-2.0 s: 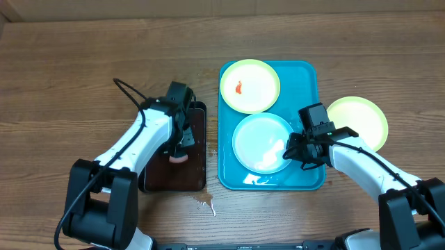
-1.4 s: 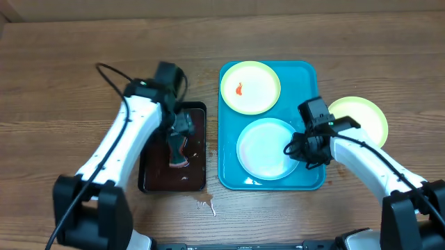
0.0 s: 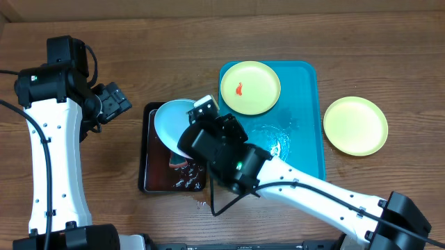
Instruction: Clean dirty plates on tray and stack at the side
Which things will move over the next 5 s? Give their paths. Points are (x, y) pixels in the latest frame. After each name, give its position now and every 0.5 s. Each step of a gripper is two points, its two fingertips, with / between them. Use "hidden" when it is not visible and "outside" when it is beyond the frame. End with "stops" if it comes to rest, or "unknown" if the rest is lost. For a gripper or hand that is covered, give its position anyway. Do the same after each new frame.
light blue plate: (184, 129) (181, 128) (181, 128) (181, 128) (181, 128) (181, 128) (181, 128) (189, 124) (209, 115) (339, 80) (357, 129)
robot's right gripper: (222, 119)/(222, 118) (219, 124)/(219, 124) (219, 125)/(219, 125) (219, 125)/(219, 125) (219, 125)/(219, 125) (219, 125)/(219, 125) (219, 125)/(219, 124) (218, 125)/(218, 125) (248, 111)/(249, 111) (370, 106)/(370, 106) (383, 154)/(384, 155)

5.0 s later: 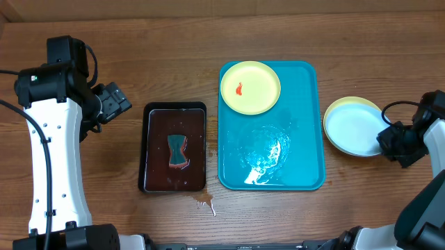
yellow plate: (250, 87) (250, 87) (250, 87) (250, 87) (258, 102) (269, 124) (264, 136) stops
green and pink sponge: (178, 151) (178, 151) (178, 151) (178, 151) (178, 151) (178, 151) (178, 151) (178, 151) (178, 151) (178, 153) (172, 133)
robot's left gripper: (88, 133)/(122, 109) (88, 133)/(122, 109) (88, 133)/(122, 109) (88, 133)/(122, 109) (88, 133)/(122, 109) (88, 133)/(122, 109) (97, 133)/(129, 108) (145, 127)/(176, 119) (168, 150)/(183, 146) (177, 155)/(177, 155) (171, 131)/(171, 131)
robot's right gripper: (383, 154)/(384, 155) (352, 101)/(368, 111) (284, 82)/(303, 83) (276, 93)/(289, 92) (286, 103)/(286, 103) (311, 129)/(311, 129) (295, 146)/(295, 146) (292, 146)/(302, 147) (286, 143)/(297, 144) (287, 143)/(297, 144) (304, 142)/(317, 144)

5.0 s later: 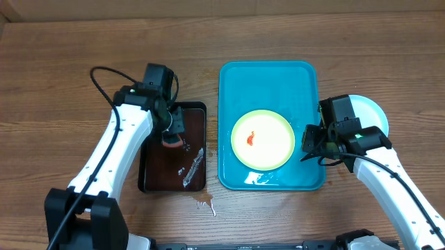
green and pink sponge: (172, 133) (170, 132) (168, 132) (167, 131) (203, 126) (240, 121) (263, 128) (266, 139) (242, 132) stops
robot's left gripper: (171, 131)/(171, 131) (168, 129)/(168, 129) (168, 131)/(168, 131) (165, 130)/(165, 130) (187, 104)/(187, 104) (254, 114)/(254, 114) (257, 123)/(257, 123) (265, 140)/(265, 140) (238, 132)/(238, 132) (258, 131)/(258, 131) (274, 146)/(274, 146)
robot's right gripper: (304, 142)/(317, 144) (303, 142)/(315, 145) (302, 142)/(315, 145) (298, 144)/(312, 146) (296, 139)/(310, 140) (293, 144)/(302, 146) (294, 145)/(294, 145) stops

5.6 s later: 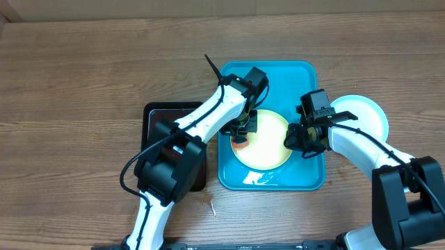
yellow plate: (262, 140) (262, 140) (262, 140) (262, 139) (261, 138) (260, 138) (260, 138) (254, 134) (225, 133) (184, 134) (178, 133)
green and pink sponge: (242, 134) (257, 137) (262, 147) (249, 141) (233, 126) (182, 113) (179, 142) (179, 143) (179, 144) (179, 144) hidden
robot's left gripper: (238, 133)/(238, 133) (261, 133)/(261, 133) (267, 151)/(268, 151) (238, 141)/(239, 141) (230, 126)/(230, 126) (179, 113)/(179, 113) (176, 143)/(178, 143) (141, 127)/(168, 117) (94, 134)/(124, 108) (96, 138)/(126, 112) (96, 137)/(126, 112)
robot's right gripper: (293, 147)/(293, 147) (293, 146)/(293, 146) (293, 146)/(293, 146) (292, 146)/(292, 146) (291, 147)/(292, 147) (292, 147)/(292, 147) (292, 147)/(292, 147) (298, 147)/(298, 147) (251, 121)/(251, 121) (222, 122)/(222, 122) (216, 127)/(216, 127)

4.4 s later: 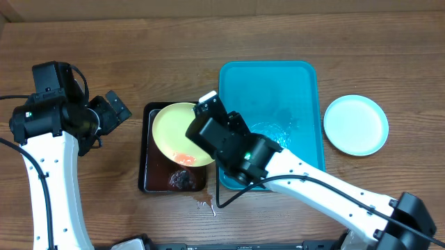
yellow plate: (185, 134) (179, 133) (177, 133) (177, 132) (177, 132) (197, 117) (227, 104) (276, 112) (326, 120) (356, 125) (356, 124)
robot's right gripper: (223, 122)/(223, 122) (217, 125)/(217, 125) (215, 128)/(215, 128) (215, 128)/(215, 128) (215, 128)/(215, 128) (219, 126)/(219, 126) (278, 90)/(278, 90) (385, 132)/(385, 132) (373, 136)/(384, 150) (328, 114)/(363, 117) (329, 116)/(368, 114)

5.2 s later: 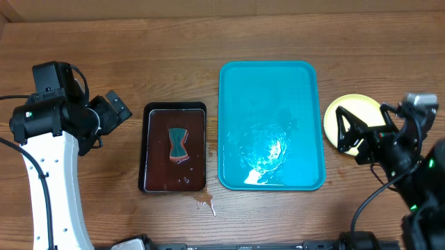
robot's left gripper: (96, 137)/(126, 112) (97, 137)/(126, 112) (97, 137)/(126, 112) (97, 137)/(126, 112) (97, 137)/(126, 112) (97, 137)/(126, 112) (103, 106)/(139, 88) (121, 109)/(163, 111) (123, 138)/(163, 142) (137, 145)/(173, 147) (138, 147)/(173, 149)
robot's right gripper: (337, 108)/(380, 105) (328, 143)/(367, 138) (322, 145)/(359, 139) (319, 142)/(355, 137) stops

